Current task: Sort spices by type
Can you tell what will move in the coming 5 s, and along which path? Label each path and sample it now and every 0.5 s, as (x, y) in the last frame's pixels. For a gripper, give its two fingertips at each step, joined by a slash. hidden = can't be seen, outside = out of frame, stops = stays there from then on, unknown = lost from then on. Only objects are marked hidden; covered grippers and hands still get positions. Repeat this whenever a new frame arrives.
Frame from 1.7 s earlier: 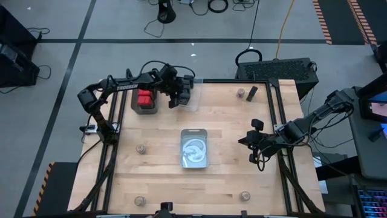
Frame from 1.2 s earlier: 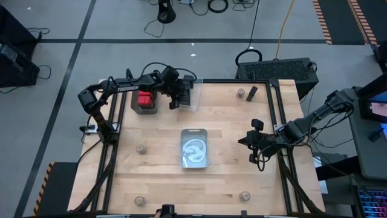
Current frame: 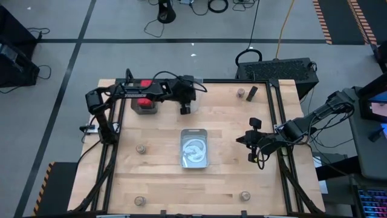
robot's left gripper: (194, 98)/(194, 98) (191, 99)/(191, 99) (190, 99)/(190, 99) (200, 89)/(200, 89) (174, 89)/(174, 89) (170, 95)/(170, 95) (172, 96)/(172, 96) (174, 101)/(174, 102) (178, 104)/(179, 104) (177, 105)/(177, 106) (176, 101)/(176, 101)

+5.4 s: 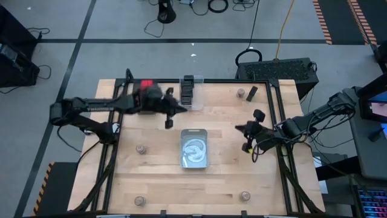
green spice tin: (252, 93) (252, 93) (252, 93) (252, 93) (252, 93) (252, 93) (255, 94) (255, 99) (246, 114) (229, 135) (220, 145)
robot's left gripper: (187, 110)/(187, 110) (190, 118)/(190, 119) (190, 114)/(190, 115) (190, 113)/(190, 119) (189, 114)/(189, 121) (189, 114)/(189, 121) (189, 114)/(189, 121) (189, 116)/(189, 123) (194, 120)/(194, 128) (211, 127)/(210, 134) (214, 133)/(213, 139)
robot's right gripper: (235, 127)/(235, 127) (248, 85)/(248, 85) (256, 85)/(261, 84) (249, 88)/(260, 87) (248, 94)/(258, 94) (249, 94)/(258, 94) (254, 96)/(258, 96) (254, 100)/(258, 100) (246, 118)/(248, 116) (229, 138)/(230, 135) (222, 149)/(221, 145)

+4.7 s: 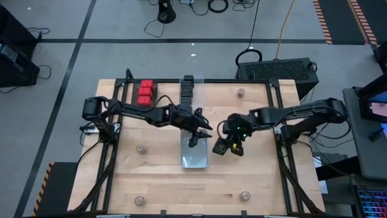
green spice tin: (222, 145) (219, 144) (215, 143) (213, 142) (211, 141) (210, 140) (211, 140) (211, 137) (203, 115) (193, 88) (193, 90)
robot's left gripper: (213, 129)/(212, 136) (214, 133)/(213, 139) (214, 134)/(213, 141) (215, 134)/(214, 141) (214, 135)/(213, 142) (213, 135)/(212, 142) (213, 136)/(212, 141) (213, 131)/(212, 137) (208, 104)/(208, 110) (196, 76)/(200, 78) (193, 75)/(198, 77)
robot's right gripper: (225, 147)/(225, 143) (220, 147)/(220, 142) (217, 144)/(217, 140) (217, 144)/(217, 139) (215, 142)/(215, 137) (214, 141)/(214, 137) (214, 142)/(214, 136) (216, 140)/(216, 132) (225, 126)/(227, 116) stops

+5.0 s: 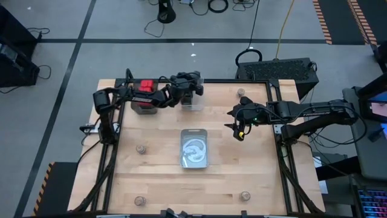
robot's left gripper: (193, 75)/(198, 77) (195, 74)/(200, 76) (193, 75)/(198, 76) (192, 74)/(201, 77) (192, 74)/(201, 77) (197, 72)/(205, 80) (190, 85)/(193, 93) (194, 84)/(200, 89) (198, 89)/(204, 94) (195, 94)/(201, 99) (193, 94)/(200, 98)

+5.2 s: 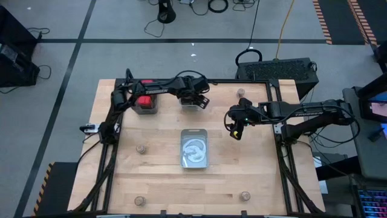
green spice tin: (194, 98) (193, 99) (192, 99) (193, 99) (197, 92) (200, 98) (203, 109) (205, 113) (207, 113) (215, 110) (228, 107)
robot's left gripper: (193, 95)/(200, 100) (192, 97)/(199, 101) (194, 99)/(200, 103) (197, 98)/(200, 101) (200, 86)/(203, 89) (201, 95)/(202, 99) (208, 110)/(207, 115) (209, 111)/(208, 116) (210, 110)/(209, 116) (207, 100)/(206, 112) (205, 96)/(199, 111)
robot's right gripper: (226, 125)/(229, 115) (226, 125)/(229, 115) (226, 125)/(229, 116) (226, 125)/(229, 116) (226, 123)/(229, 113) (215, 115)/(217, 104) (212, 123)/(213, 112) (212, 122)/(213, 112) (212, 116)/(213, 111) (219, 114)/(220, 109) (238, 109)/(239, 104)

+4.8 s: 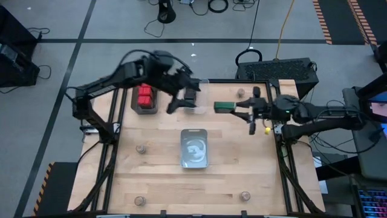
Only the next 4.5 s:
green spice tin: (224, 107) (233, 106) (239, 105) (237, 103) (232, 103) (230, 103) (230, 103) (217, 86) (201, 77) (197, 83)
robot's left gripper: (201, 91)/(197, 106) (215, 91)/(211, 107) (224, 91)/(222, 105) (224, 92)/(224, 106) (225, 93)/(225, 107) (225, 97)/(225, 109) (225, 100)/(225, 106) (219, 87)/(219, 93) (197, 71)/(201, 73) (199, 74)/(203, 75)
robot's right gripper: (231, 111)/(232, 106) (247, 110)/(246, 105) (242, 110)/(242, 105) (240, 108)/(240, 103) (237, 108)/(237, 103) (233, 108)/(234, 103) (233, 109)/(234, 103) (237, 109)/(239, 98) stops

